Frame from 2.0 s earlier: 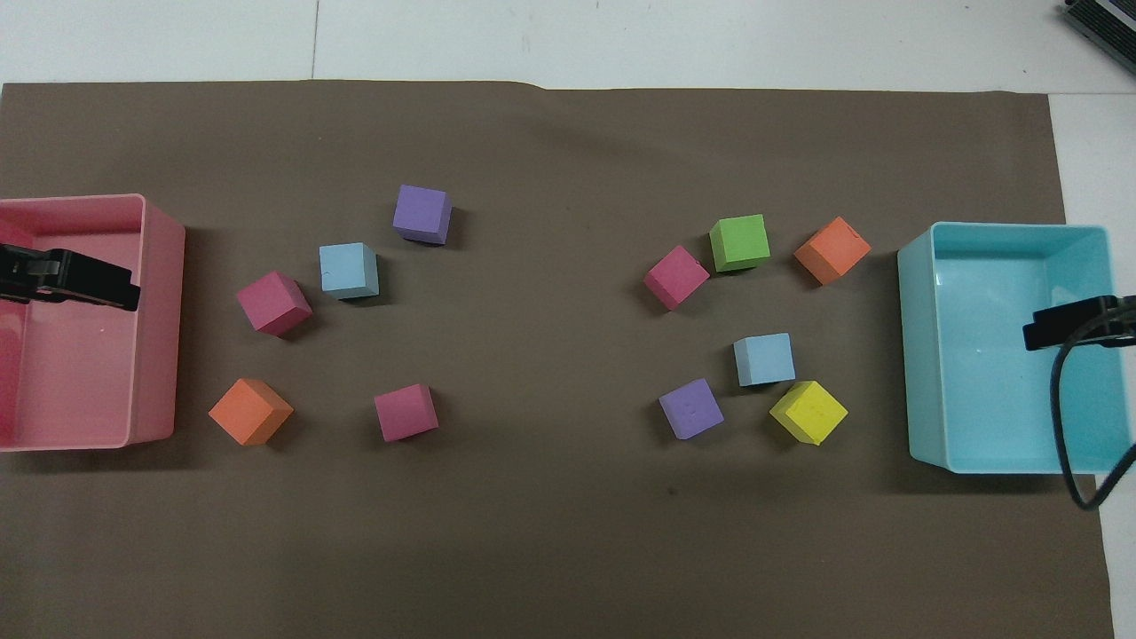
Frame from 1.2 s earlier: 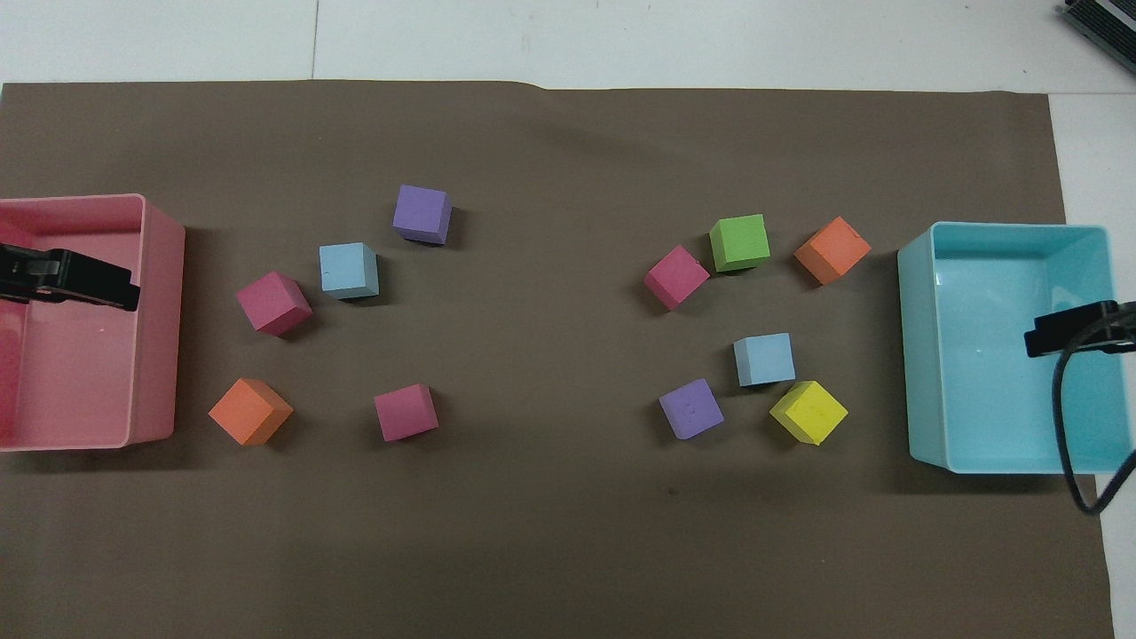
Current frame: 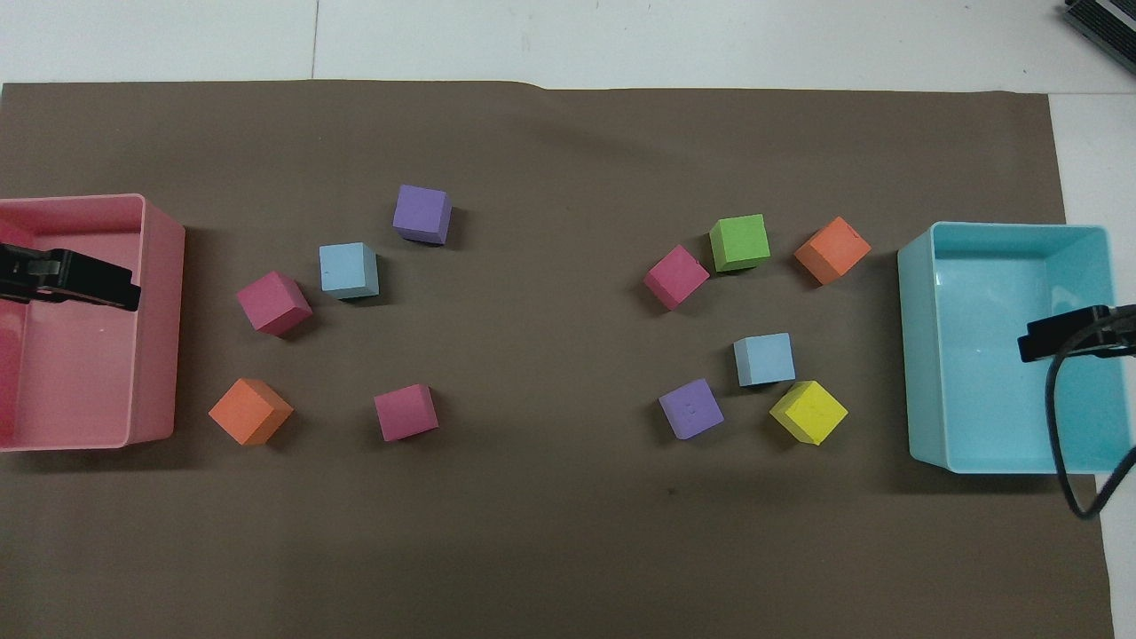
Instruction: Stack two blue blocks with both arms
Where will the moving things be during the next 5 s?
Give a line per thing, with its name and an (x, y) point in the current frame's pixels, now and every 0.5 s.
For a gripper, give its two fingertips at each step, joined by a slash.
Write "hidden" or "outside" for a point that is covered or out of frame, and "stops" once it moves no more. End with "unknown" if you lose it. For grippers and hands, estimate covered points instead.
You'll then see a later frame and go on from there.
robot's right gripper: (1133, 342)/(1029, 347) (1083, 329)/(984, 337) (926, 316)/(843, 324) (827, 320)/(756, 325) (792, 340)/(729, 338) (793, 352)/(731, 350) (790, 360)/(729, 357) (786, 362)/(729, 359) (771, 362)/(734, 356) (784, 350)/(745, 346) (745, 340)/(703, 341)

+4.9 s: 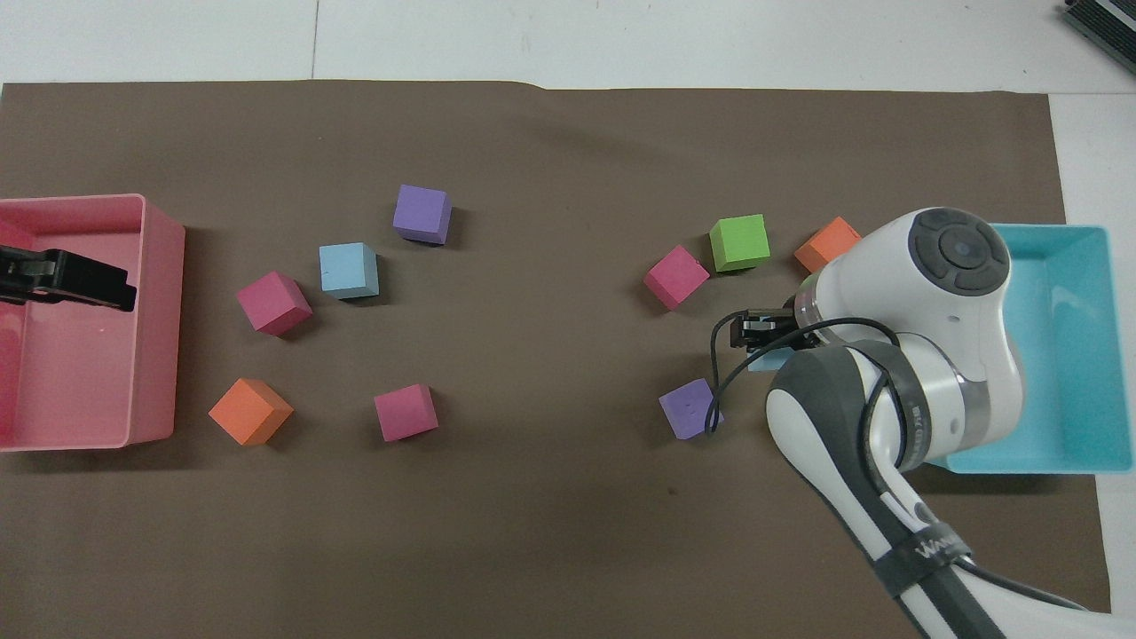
light blue block: (772, 344) (675, 344) hidden (542, 344) stops
robot's left gripper: (110, 299)/(7, 296) (109, 297)/(5, 293) (109, 297)/(5, 293) (106, 296)/(1, 293) (103, 285)/outside (108, 280)/(3, 276) (141, 256)/(43, 252) (236, 206)/(151, 208) (327, 218)/(255, 223) (349, 239)/(282, 243) (369, 246)/(306, 249)
robot's right gripper: (756, 340)/(715, 340) (645, 339)/(605, 340) (582, 340)/(544, 339) (554, 344)/(517, 345) (555, 341)/(519, 342) (572, 337)/(510, 337) (593, 311)/(527, 308) (645, 296)/(572, 289) (684, 303)/(615, 297) (653, 325)/(597, 312) (626, 344)/(597, 337)

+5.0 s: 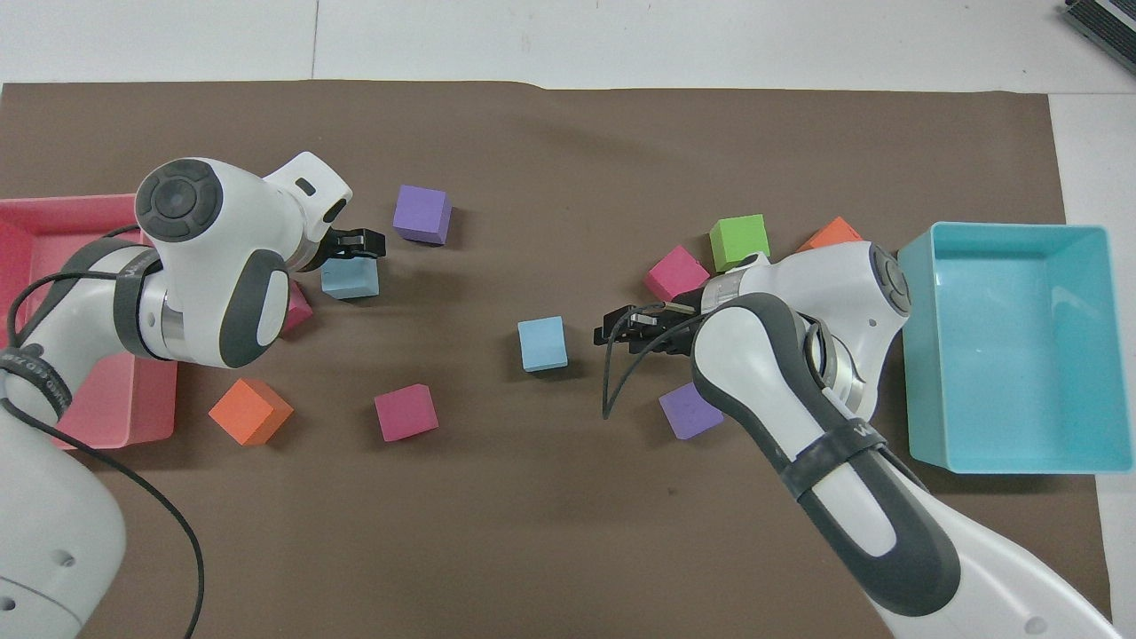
light blue block: (348, 270) (348, 270) (348, 270) (353, 268) (363, 265) (485, 305) hidden hidden (540, 337) stops
robot's left gripper: (369, 247)/(306, 250) (374, 257)/(313, 261) (372, 259)/(331, 266) (371, 256)/(334, 263) (426, 267)/(387, 271) (504, 293)/(464, 296) (543, 309)/(502, 314) (557, 321)/(516, 325) stops
robot's right gripper: (625, 344)/(596, 337) (594, 345)/(594, 344) (582, 352)/(581, 352) (592, 348)/(591, 348) stops

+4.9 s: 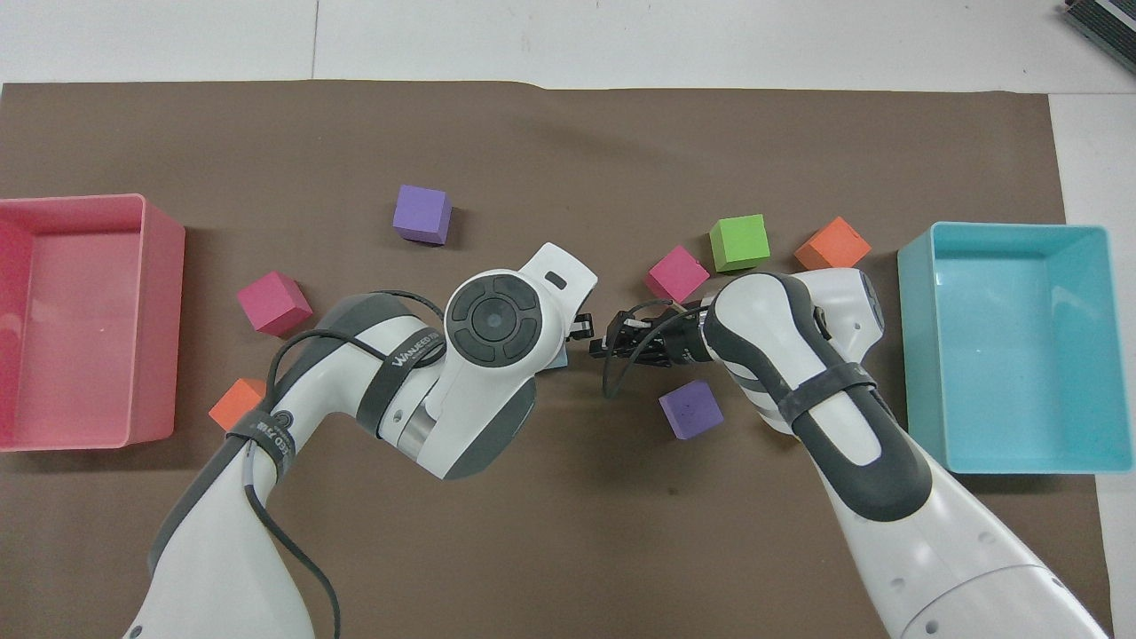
robot's left gripper: (557, 327)/(517, 333) (558, 326)/(518, 332) (567, 325)/(507, 334) (569, 325)/(505, 335) (572, 324)/(506, 334) (528, 309)/(454, 316) (360, 288)/(275, 283) (191, 267)/(95, 258) (109, 281)/(5, 272) (100, 285)/outside (102, 286)/outside
robot's right gripper: (592, 349)/(592, 348) (592, 349)/(592, 348) (592, 349)/(592, 348) (592, 349)/(592, 348) (594, 347)/(593, 347) (610, 335)/(610, 335) (655, 320)/(655, 320) (730, 292)/(717, 291) (853, 265)/(787, 269) (937, 252)/(860, 253) (1039, 291)/(947, 287)

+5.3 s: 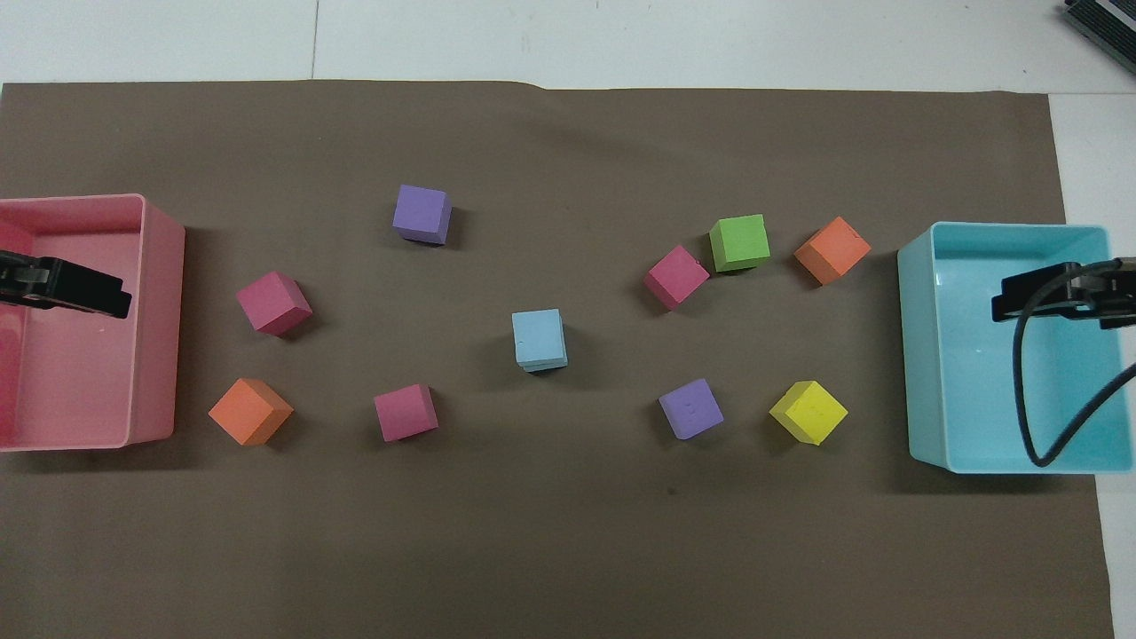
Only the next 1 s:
robot's right gripper: (1104, 316)/(1003, 310) (1125, 324)/(1023, 322) outside/(1034, 323)

